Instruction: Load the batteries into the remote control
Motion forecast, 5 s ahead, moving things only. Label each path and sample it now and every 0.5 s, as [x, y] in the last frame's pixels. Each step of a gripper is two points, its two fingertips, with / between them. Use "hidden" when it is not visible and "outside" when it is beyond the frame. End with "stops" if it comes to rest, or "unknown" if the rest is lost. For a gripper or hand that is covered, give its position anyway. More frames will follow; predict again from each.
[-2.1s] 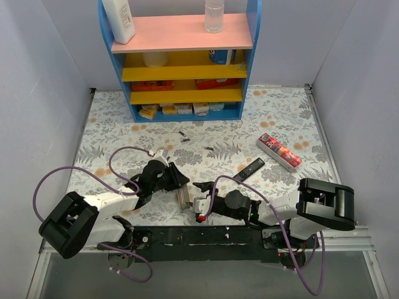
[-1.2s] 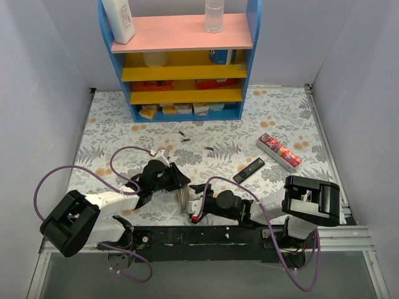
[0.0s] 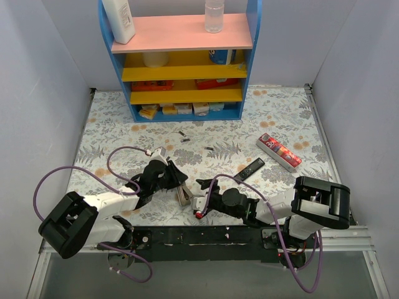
grey remote control: [180, 191] [179, 191] [178, 190] [178, 190] [177, 190] [176, 189] [169, 185] [159, 166] [154, 167] [156, 172] [158, 173]
grey battery cover: [186, 194] [185, 194] [185, 192] [184, 191] [184, 190] [185, 186] [193, 174] [191, 170] stops
robot's left gripper: [183, 177]/[186, 176] [180, 175]/[183, 173] [179, 175]/[182, 173] [179, 174]/[182, 173] [180, 173]/[183, 172] [176, 173]/[179, 171] [164, 170]/[167, 168] [152, 149]/[156, 147] [152, 151]/[156, 150] [157, 154]/[160, 154] [159, 155]/[163, 155]
robot's right gripper: [193, 198]/[196, 180] [199, 203]/[204, 184] [179, 185]/[187, 173] [182, 190]/[189, 181] [181, 191]/[187, 184] [186, 191]/[188, 188] [204, 191]/[211, 184] [199, 171]/[212, 160] [206, 147]/[215, 139] [205, 147]/[210, 141] [205, 149]/[209, 145]

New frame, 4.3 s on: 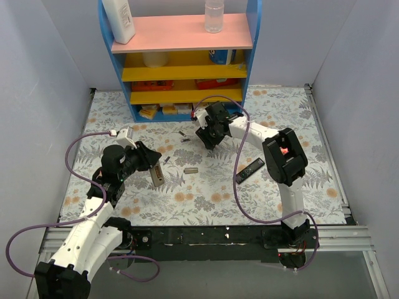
grey remote control: [155, 171] [156, 172] [160, 174] [169, 180] [180, 186] [181, 181] stops
small black battery: hidden [209, 148] [211, 152] [215, 163] hidden hidden [186, 181] [185, 183] hidden hidden hidden
robot's left gripper: [156, 154]/[160, 153] [158, 154]/[162, 154] [163, 157]/[166, 157] [173, 164]/[175, 164] [184, 171]/[186, 171] [182, 164]/[185, 164] [182, 164]/[185, 164] [182, 163]/[184, 163] [182, 164]/[184, 164] stops
robot's right gripper: [206, 148]/[212, 141] [205, 149]/[209, 145] [206, 149]/[207, 147] [210, 164]/[211, 163] [197, 164]/[197, 163] [189, 175]/[189, 175] [185, 175]/[185, 174] [184, 178]/[184, 177] stops

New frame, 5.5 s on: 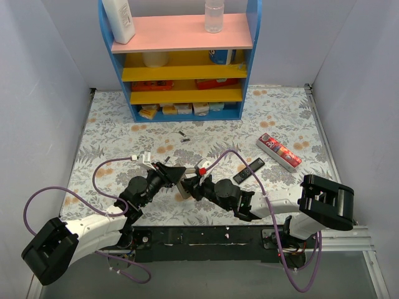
grey remote control: [181, 183] [181, 184] [182, 184] [183, 185] [184, 184] [186, 184] [188, 185] [189, 185] [189, 185] [188, 186] [186, 187]
robot's left gripper: [182, 167]/[185, 167] [182, 168]/[185, 167] [183, 168]/[186, 168] [184, 168]/[187, 168] [185, 167]/[188, 167] [191, 169]/[194, 169] [195, 170]/[197, 171] [195, 171]/[198, 172] [196, 171]/[199, 172] [195, 172]/[198, 173] [192, 174]/[195, 175]
robot's right gripper: [183, 181]/[185, 179] [182, 182]/[185, 178] [184, 181]/[188, 177] [183, 184]/[190, 177] [186, 184]/[192, 174] [194, 191]/[196, 182] [194, 189]/[194, 183] [193, 186]/[193, 181] [192, 186]/[192, 183] [191, 185]/[191, 184] [189, 186]/[189, 186]

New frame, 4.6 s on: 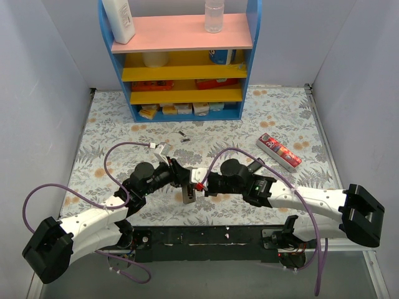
grey remote control: [188, 186] [186, 187] [184, 188] [182, 185] [182, 184] [182, 183] [181, 183] [179, 181] [174, 181] [158, 175] [140, 169]
small black battery: [190, 190] [188, 191] [186, 192] [185, 188] [185, 187] [185, 185] hidden hidden [178, 183] [162, 176] [144, 170]
robot's left gripper: [194, 172]/[197, 173] [192, 174]/[195, 175] [190, 174]/[193, 174] [186, 169]/[189, 170] [183, 166]/[186, 166] [183, 166]/[186, 166] [182, 166]/[185, 166] [180, 166]/[183, 166] [174, 165]/[178, 165] [152, 159]/[156, 157] [133, 152]/[138, 150]
robot's right gripper: [191, 185]/[191, 185] [189, 187]/[189, 187] [185, 187]/[185, 187] [184, 186]/[185, 185] [190, 183]/[196, 172] [185, 187]/[192, 177] [182, 184]/[189, 176] [180, 180]/[185, 175] [179, 180]/[185, 173] [186, 156]/[196, 147] [175, 161]/[181, 150]

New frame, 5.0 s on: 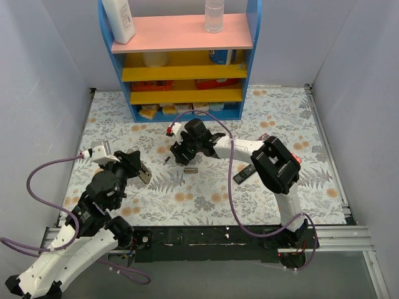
grey remote control: [140, 169] [137, 171] [136, 171] [137, 171] [137, 171] [137, 171] [147, 172] [170, 181] [179, 178] stops
grey battery cover: [191, 170] [191, 170] [191, 170] [191, 170] [191, 170] [191, 170] [193, 174] [196, 178] hidden hidden hidden
small black battery: [144, 170] [140, 173] [140, 173] [140, 173] [140, 173] [141, 173] [151, 175] [173, 184] [182, 180] hidden hidden
robot's left gripper: [133, 151]/[138, 150] [130, 154]/[135, 153] [129, 155]/[134, 153] [129, 154]/[134, 153] [130, 154]/[135, 153] [130, 154]/[135, 153] [138, 154]/[142, 153] [167, 166]/[171, 165] [178, 162]/[180, 162] [180, 161]/[182, 161] [183, 162]/[185, 162]
robot's right gripper: [176, 161]/[182, 151] [158, 155]/[164, 144] [161, 157]/[167, 147] [169, 161]/[175, 150] [174, 163]/[183, 155] [179, 164]/[182, 161] [186, 167]/[186, 167] [196, 163]/[196, 163] [194, 185]/[194, 185] [190, 187]/[190, 187] [189, 185]/[189, 185]

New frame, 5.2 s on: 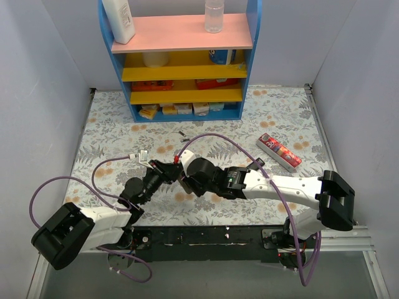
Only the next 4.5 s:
grey remote control: [183, 179] [184, 180] [184, 181] [186, 182] [187, 183] [189, 185] [189, 187] stops
robot's left gripper: [184, 162]/[186, 162] [186, 164]/[188, 164] [185, 164]/[187, 163] [186, 166]/[188, 164] [187, 165]/[188, 164] [189, 168]/[190, 167] [190, 172]/[191, 170] stops
robot's right gripper: [190, 185]/[190, 185] [189, 184]/[189, 184] [188, 185]/[190, 183] [188, 185]/[192, 181] [184, 187]/[190, 179] [199, 189]/[200, 181] [199, 198]/[199, 192] [197, 199]/[197, 195] [195, 200]/[195, 196] [192, 197]/[192, 194]

